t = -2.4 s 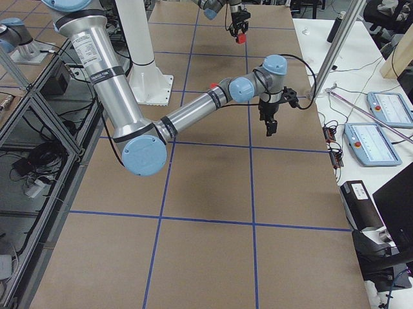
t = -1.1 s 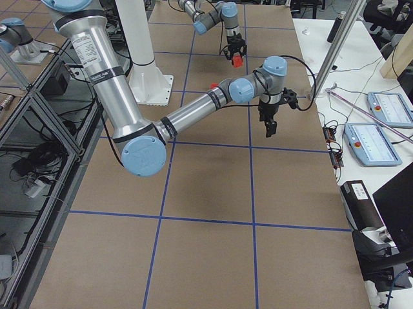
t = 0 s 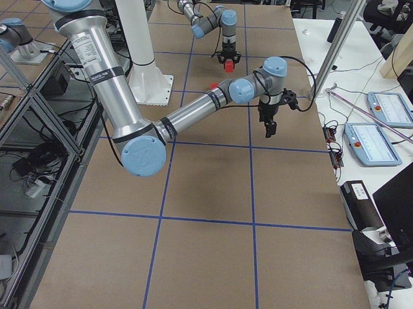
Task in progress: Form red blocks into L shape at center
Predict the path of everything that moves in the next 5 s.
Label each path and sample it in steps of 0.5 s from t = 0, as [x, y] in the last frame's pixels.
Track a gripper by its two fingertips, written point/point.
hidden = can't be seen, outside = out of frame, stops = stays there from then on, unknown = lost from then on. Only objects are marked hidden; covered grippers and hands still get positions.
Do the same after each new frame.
red block: [229, 66] [227, 70] [226, 74] [224, 78] stops
robot's left gripper: [235, 72]/[227, 72] [234, 79]/[226, 78] [231, 82]/[222, 82] [229, 84]/[221, 83] stops

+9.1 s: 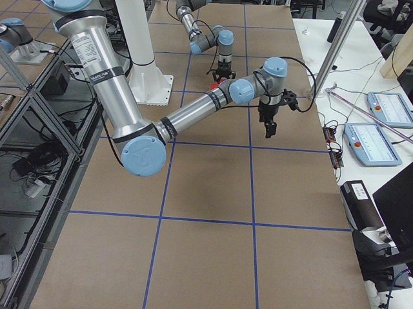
robot's left gripper: [229, 90]/[221, 89] [230, 90]/[222, 90] [232, 89]/[220, 89] [234, 86]/[220, 86] [234, 77]/[220, 77] [243, 65]/[228, 67] [250, 48]/[239, 54] [249, 34]/[243, 42] [248, 19]/[245, 25] [243, 5]/[241, 10] outside/[237, 4]
robot's right gripper: [262, 122]/[268, 137] [262, 121]/[268, 136] [262, 121]/[268, 136] [262, 121]/[268, 136] [262, 121]/[268, 136] [262, 121]/[267, 136] [261, 122]/[267, 137] [260, 124]/[266, 139] [259, 139]/[267, 155] [246, 173]/[253, 191] [231, 193]/[236, 214]

